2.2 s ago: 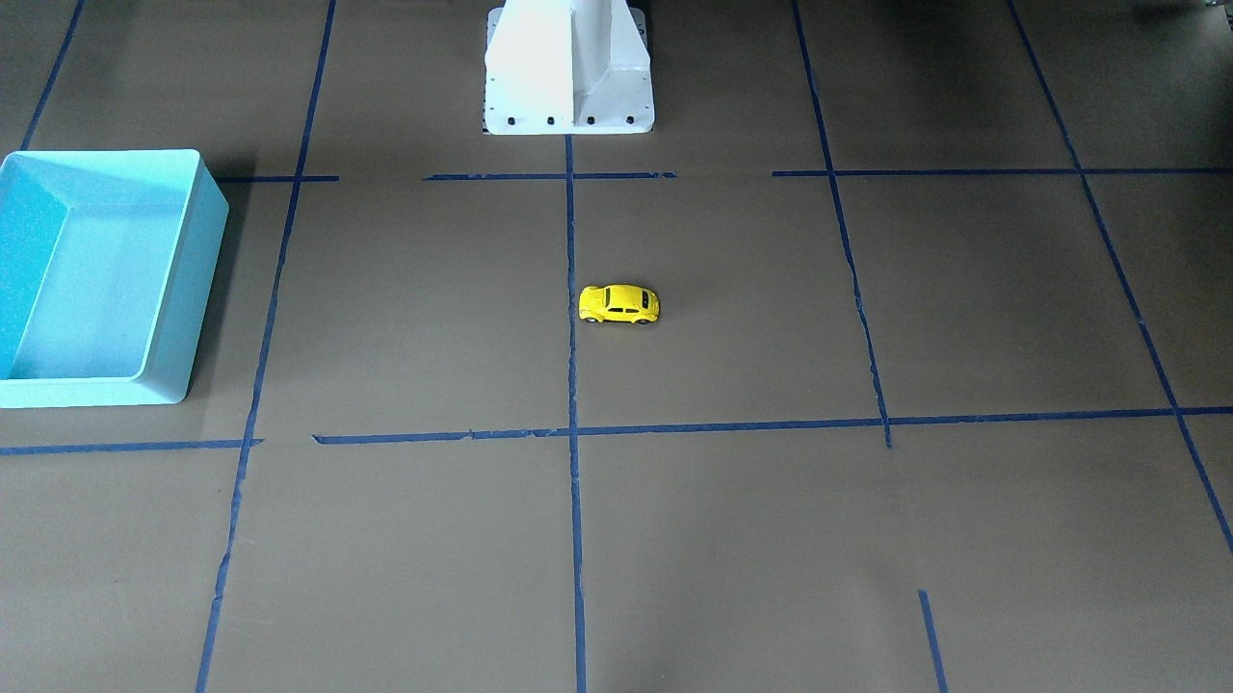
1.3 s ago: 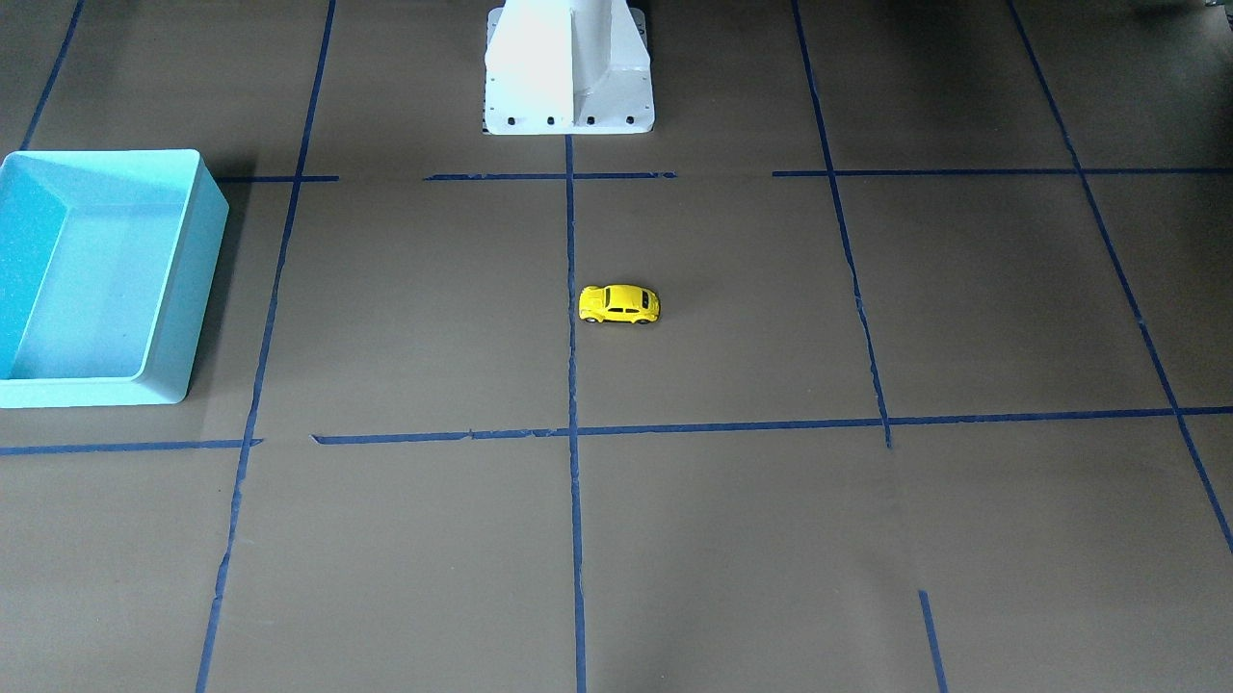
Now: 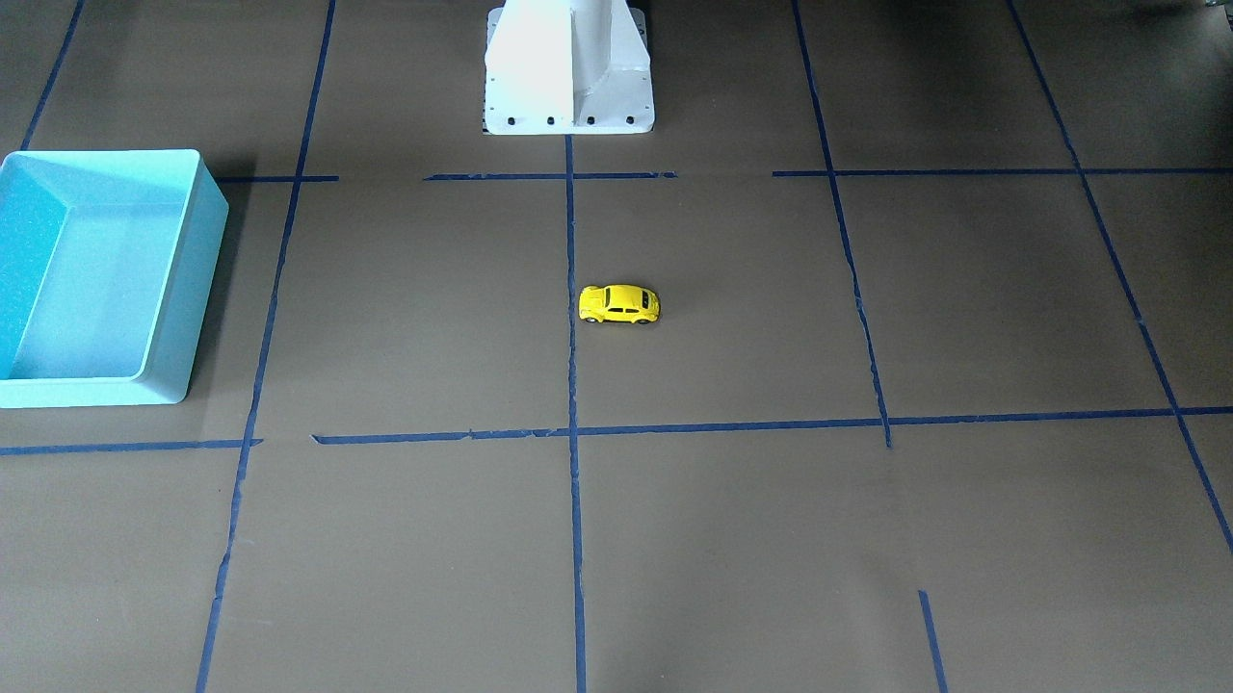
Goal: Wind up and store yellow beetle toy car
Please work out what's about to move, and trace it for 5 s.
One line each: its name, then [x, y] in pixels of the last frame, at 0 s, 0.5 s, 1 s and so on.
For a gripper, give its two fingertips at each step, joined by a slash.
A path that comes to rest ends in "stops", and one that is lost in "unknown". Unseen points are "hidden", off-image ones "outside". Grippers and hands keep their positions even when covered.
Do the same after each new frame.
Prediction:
robot's left gripper: outside outside/[1164, 269] [1023, 228]/[954, 184] [881, 207]/[830, 156] [780, 212]/[736, 161] [704, 247]/[668, 194] [640, 261]/[626, 208] [635, 270]/[632, 215] [619, 294]/[620, 237] [610, 309]/[612, 252] [609, 315]/[610, 260]

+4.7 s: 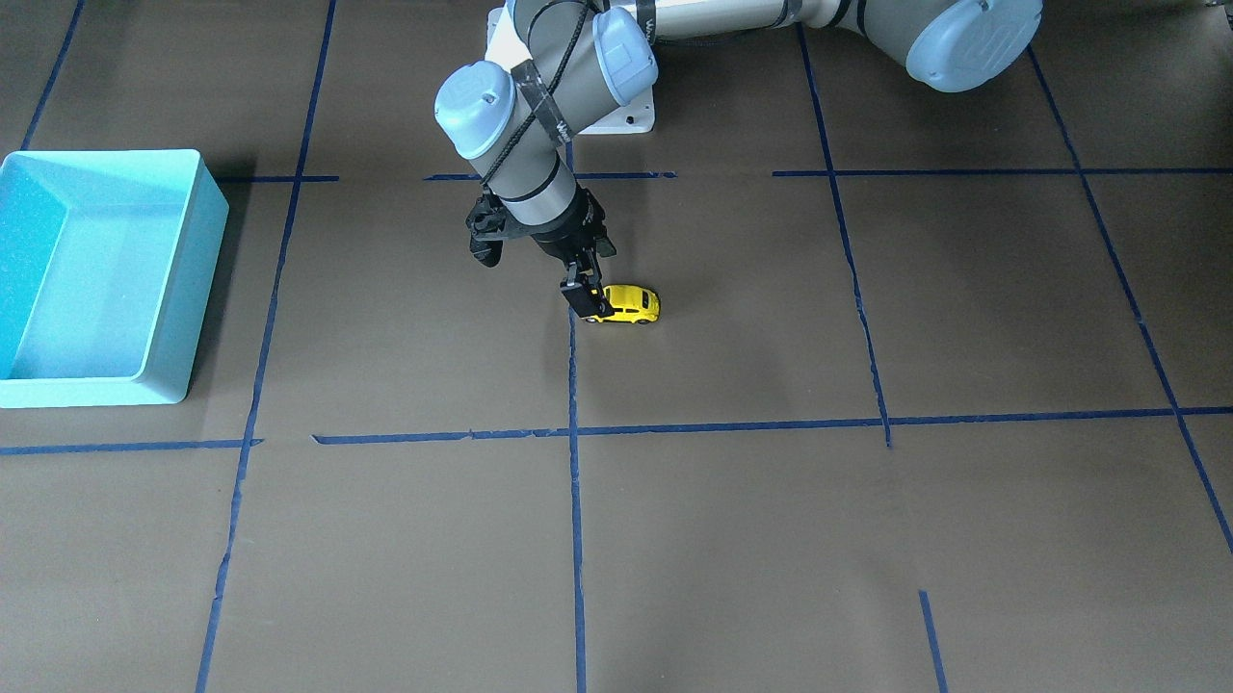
yellow beetle toy car: [618, 304] [618, 304] [618, 304] [618, 304] [611, 301] [604, 297] [596, 293] [587, 287] [578, 281] [590, 283] [617, 290]
robot's left gripper: [608, 312]/[609, 256] [610, 318]/[611, 265] [611, 323]/[612, 276] [608, 329]/[609, 282] [609, 325]/[609, 286] [601, 313]/[602, 287] [581, 304]/[582, 277] [564, 294]/[565, 268] [560, 289]/[562, 263] [576, 293]/[576, 266] [606, 303]/[606, 277]

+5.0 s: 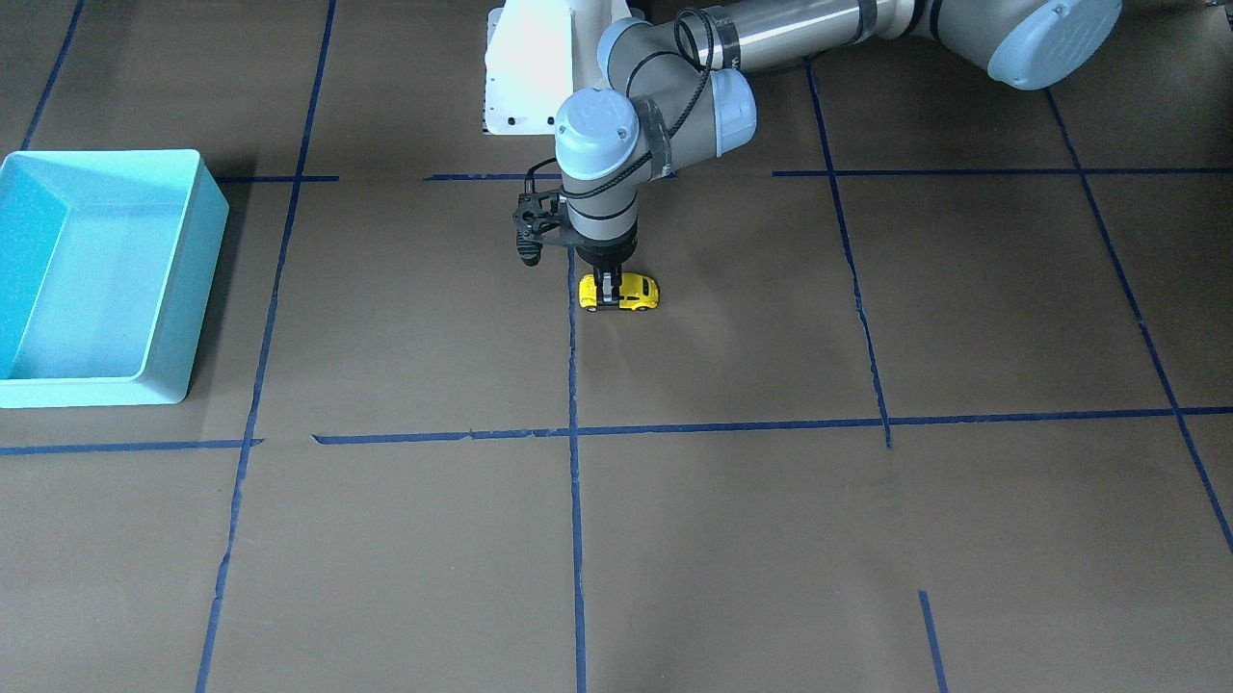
yellow beetle toy car: [618, 291] [647, 290] [611, 289] [440, 289] [268, 289] stops
robot's left gripper: [608, 304]/[608, 277] [643, 303]/[641, 276] [663, 310]/[661, 265] [670, 313]/[665, 257] [756, 293]/[743, 237] [948, 269]/[909, 214] [1128, 219]/[1064, 173] outside/[1224, 148] outside outside outside
robot's right gripper: outside outside outside outside outside outside outside [89, 299]/outside [169, 264]/[90, 323] [217, 254]/[175, 322] [250, 247]/[227, 310]

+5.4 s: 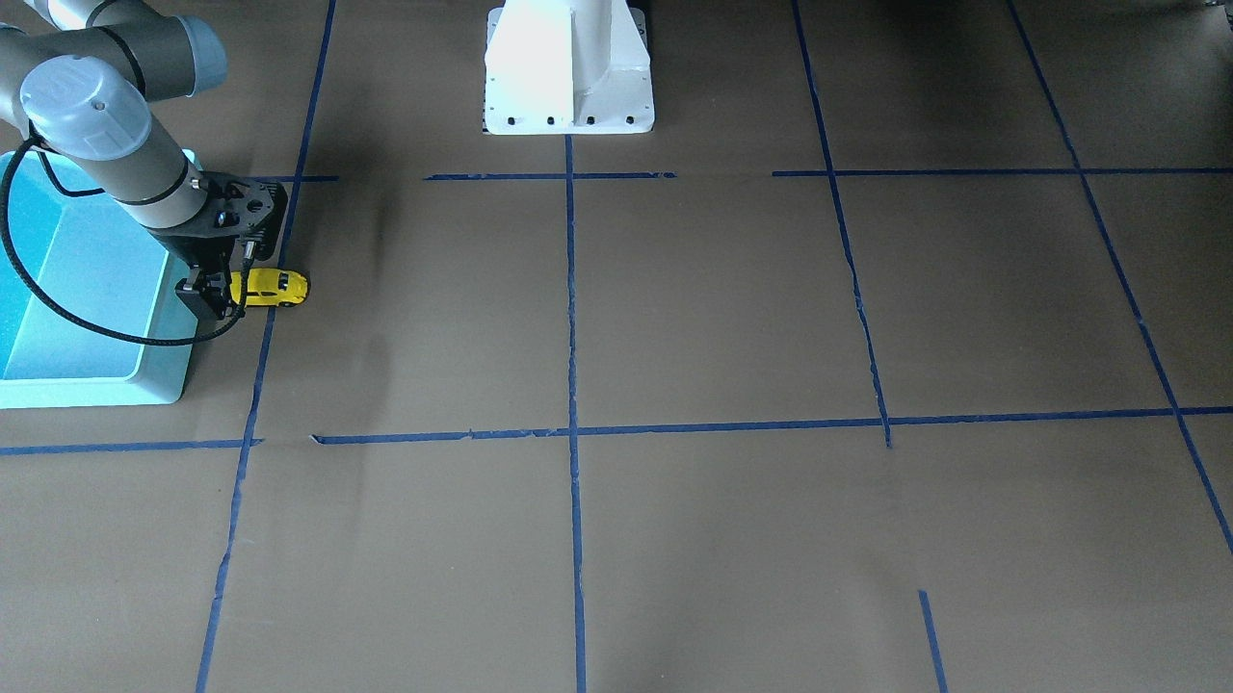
yellow beetle toy car: [264, 289] [264, 289] [264, 289] [268, 283] [255, 267] [231, 248] [207, 230] [176, 238] [144, 247] [112, 255] [124, 259]
robot's right gripper: [260, 251]/[243, 311] [271, 255]/[257, 313] [270, 250]/[258, 307] [275, 250]/[265, 303] [285, 254]/[280, 281] [284, 239]/[279, 267] [213, 207]/[200, 239] [72, 172]/[57, 203] [48, 219]/[34, 248] [119, 237]/[106, 264] [147, 245]/[137, 271]

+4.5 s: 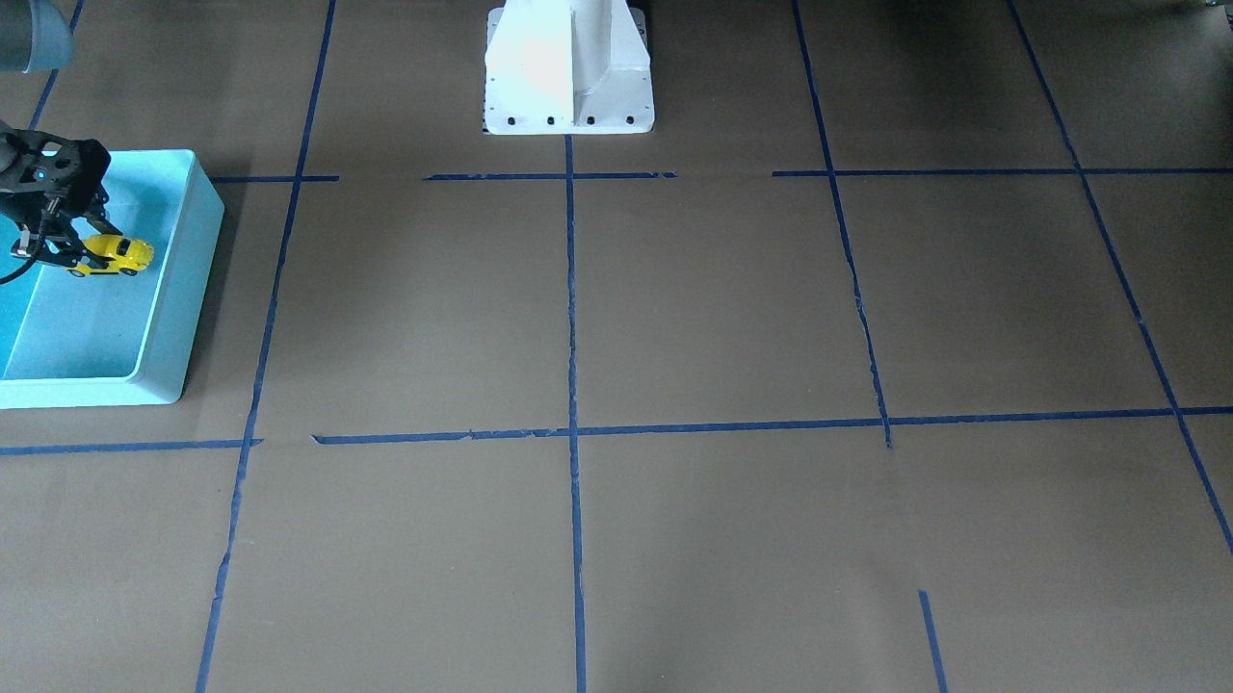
yellow beetle toy car: [110, 256] [125, 259] stops
robot's right gripper: [121, 238]/[109, 265] [148, 245]/[137, 271] [150, 237]/[135, 275] [138, 224]/[112, 280] [51, 212]/outside outside outside outside outside outside outside

